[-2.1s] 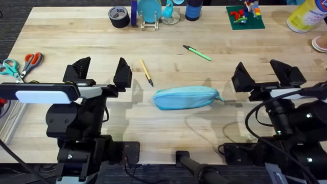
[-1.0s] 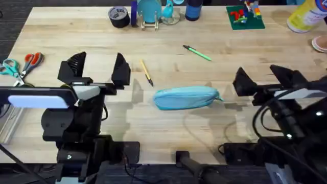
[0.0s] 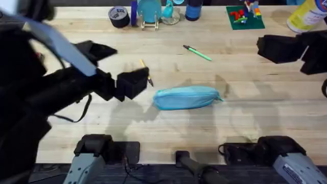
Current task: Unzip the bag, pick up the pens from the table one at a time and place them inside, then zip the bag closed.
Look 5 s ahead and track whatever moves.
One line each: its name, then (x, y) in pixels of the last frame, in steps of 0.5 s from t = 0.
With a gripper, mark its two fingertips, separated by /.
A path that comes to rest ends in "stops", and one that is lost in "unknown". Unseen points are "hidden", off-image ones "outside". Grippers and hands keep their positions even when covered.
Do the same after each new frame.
robot's left gripper: (117, 51)/(144, 66) (141, 73)/(157, 99) (142, 69)/(156, 98) (143, 71)/(155, 100) (156, 81)/(162, 104) (160, 83)/(164, 102) (163, 93)/(163, 93) stops
robot's right gripper: (262, 38)/(297, 35) (259, 42)/(293, 38) (258, 42)/(292, 38) (258, 42)/(292, 38) (258, 42)/(292, 38) (258, 42)/(292, 38) (258, 42)/(292, 39) (249, 77)/(278, 81) (247, 92)/(274, 76) (250, 96)/(271, 68) (242, 105)/(255, 73)

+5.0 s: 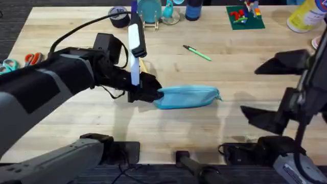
robot's right gripper: (242, 105)/(255, 73) (232, 111)/(237, 82) (226, 106)/(227, 83) (219, 101)/(221, 82) (217, 101)/(217, 85) (217, 99)/(217, 91) (217, 95)/(217, 95) (218, 98)/(218, 98) (221, 89)/(221, 89) (223, 86)/(223, 86) (216, 84)/(216, 84)

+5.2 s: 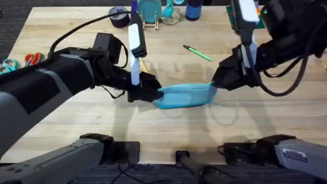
robot's right gripper: (212, 83)/(212, 83) (193, 81)/(193, 81) (167, 84)/(167, 83) (162, 87)/(162, 87) (178, 80)/(178, 78) (189, 98)/(190, 67) (196, 101)/(197, 70) (190, 100)/(195, 70) (185, 77)/(209, 67) (192, 66)/(219, 61) (218, 82)/(251, 76)

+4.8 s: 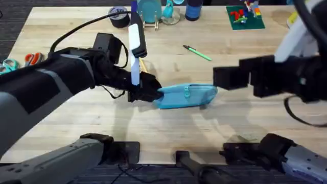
robot's right gripper: (217, 72)/(249, 68) (203, 90)/(235, 83) (177, 96)/(204, 89) (173, 97)/(200, 94) (172, 92)/(195, 90) (180, 91)/(188, 90) (184, 90)/(185, 90) (175, 86)/(175, 86) (165, 91)/(165, 91) (161, 94)/(165, 92) (166, 78)/(194, 68)

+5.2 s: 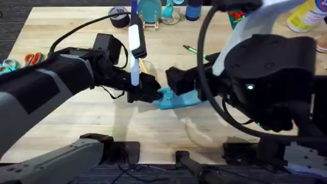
robot's left gripper: (163, 93)/(163, 93) (161, 83)/(165, 104) (160, 83)/(166, 102) (154, 76)/(164, 95) (139, 69)/(158, 96) (137, 72)/(157, 100) (137, 77)/(156, 105) stops
robot's right gripper: (175, 67)/(206, 57) (180, 63)/(212, 53) (179, 65)/(211, 55) (186, 59)/(219, 50) (189, 60)/(220, 49) (197, 62)/(221, 45) (205, 55)/(205, 55) (211, 69)/(211, 69) (204, 73)/(204, 73) (199, 79)/(199, 79) (195, 86)/(195, 86)

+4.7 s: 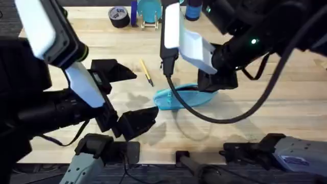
robot's right gripper: (197, 84)/(197, 84) (195, 89)/(195, 89) (190, 88)/(190, 88) (190, 96)/(190, 82) (191, 103)/(190, 78) (190, 103)/(191, 78) (189, 89)/(198, 62) (186, 66)/(203, 38) (196, 49)/(217, 31) (189, 47)/(207, 33) (192, 50)/(209, 39)

